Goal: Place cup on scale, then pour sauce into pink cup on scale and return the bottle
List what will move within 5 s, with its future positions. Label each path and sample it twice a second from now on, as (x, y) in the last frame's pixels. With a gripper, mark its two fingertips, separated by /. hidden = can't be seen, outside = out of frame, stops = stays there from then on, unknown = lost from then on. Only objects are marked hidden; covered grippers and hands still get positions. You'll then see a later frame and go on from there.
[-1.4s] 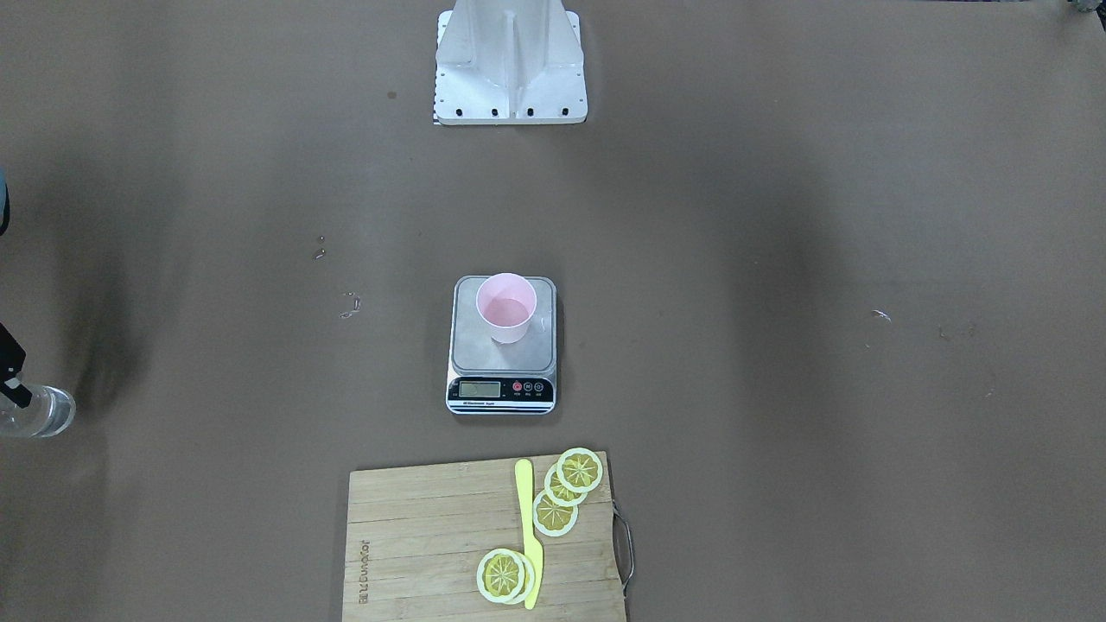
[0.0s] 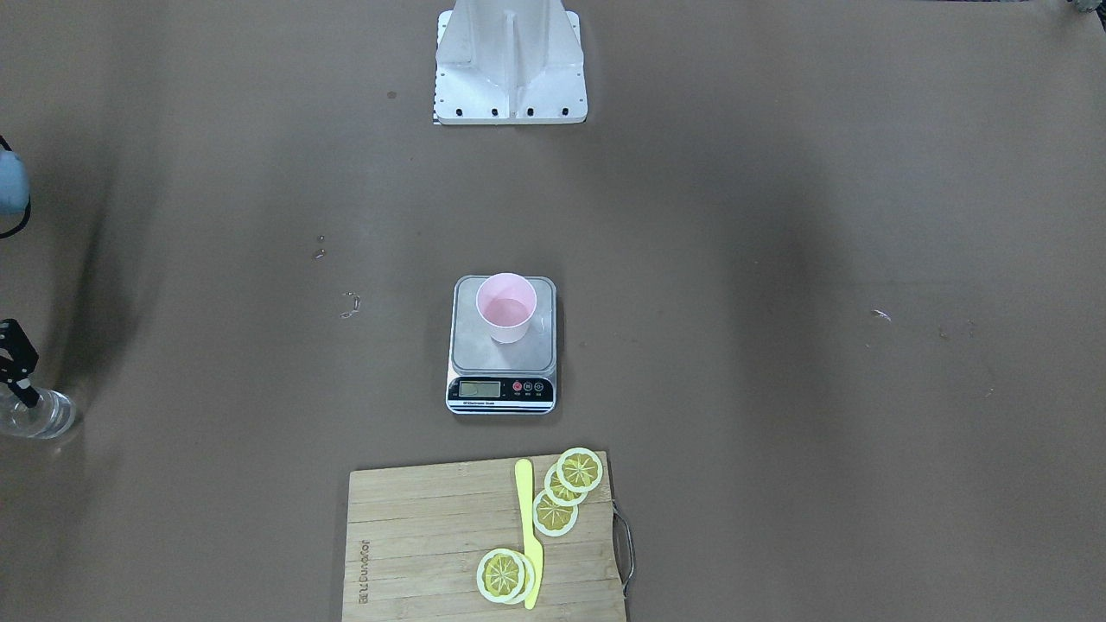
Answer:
robot's right gripper: (31, 407)/outside (43, 409)/outside (46, 410)/outside (48, 410)/outside (53, 404)/outside (53, 399)/outside (41, 378)/outside (20, 333)/outside outside outside outside

